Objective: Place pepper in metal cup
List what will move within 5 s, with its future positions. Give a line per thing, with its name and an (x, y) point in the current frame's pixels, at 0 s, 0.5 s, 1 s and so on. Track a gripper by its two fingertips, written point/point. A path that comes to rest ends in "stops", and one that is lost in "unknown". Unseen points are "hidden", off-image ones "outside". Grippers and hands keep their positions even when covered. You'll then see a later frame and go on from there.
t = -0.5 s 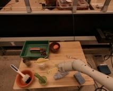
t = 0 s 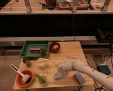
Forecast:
green pepper: (40, 78) (40, 78) (40, 78) (40, 78) (40, 78) (40, 78) (40, 78) (40, 78) (40, 78) (40, 78) (38, 73)
robot's right gripper: (54, 66)/(47, 72) (54, 66)/(47, 72) (54, 66)/(47, 72) (54, 66)/(47, 72) (49, 63)/(43, 74) (47, 65)/(41, 77) (46, 68)/(42, 81) (40, 70)/(35, 84) (38, 71)/(34, 83) (37, 74)/(35, 80) (37, 72)/(34, 78)

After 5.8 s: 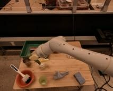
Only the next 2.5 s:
green pepper: (35, 59) (29, 48) (23, 49) (23, 53) (23, 56) (23, 56)
robot's right gripper: (32, 54)/(30, 60) (27, 42)/(24, 46) (20, 44)/(17, 47) (22, 50)/(19, 53) (21, 51)/(18, 54) (23, 50)/(16, 57)

